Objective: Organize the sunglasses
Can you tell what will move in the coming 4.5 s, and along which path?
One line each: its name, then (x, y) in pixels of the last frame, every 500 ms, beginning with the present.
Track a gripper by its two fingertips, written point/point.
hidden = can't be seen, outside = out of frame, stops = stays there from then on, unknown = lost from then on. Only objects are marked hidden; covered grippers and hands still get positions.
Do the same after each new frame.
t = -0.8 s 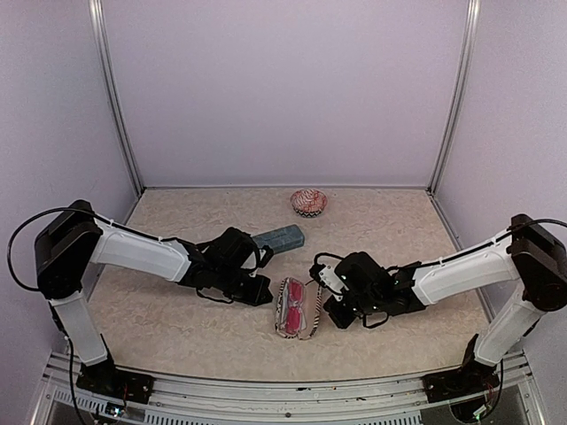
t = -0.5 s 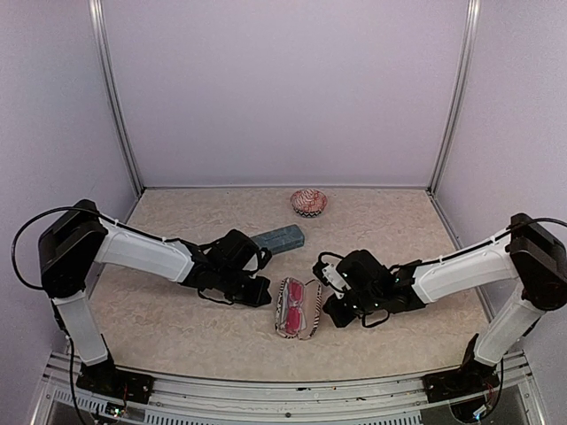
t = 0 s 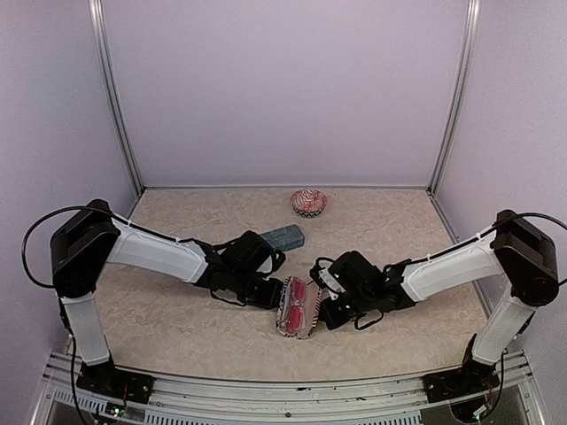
flag-patterned glasses case: (299, 307) (299, 304) (298, 307) (300, 306) (291, 303) (279, 301) (275, 300) stops
robot's left gripper: (282, 304)/(282, 304) (288, 298)/(288, 298) (301, 295)/(301, 295) (299, 295)/(299, 295) (289, 289)/(290, 289) (270, 272)/(270, 272) (240, 241)/(249, 241) (174, 187)/(208, 181) (143, 192)/(180, 191) (134, 215)/(167, 215)
robot's right gripper: (318, 316)/(318, 316) (313, 314)/(313, 314) (307, 315)/(307, 315) (311, 311)/(311, 311) (308, 297)/(308, 297) (321, 285)/(322, 285) (341, 257)/(351, 255) (363, 222)/(399, 213) (400, 218)/(436, 208) (418, 238)/(451, 231)

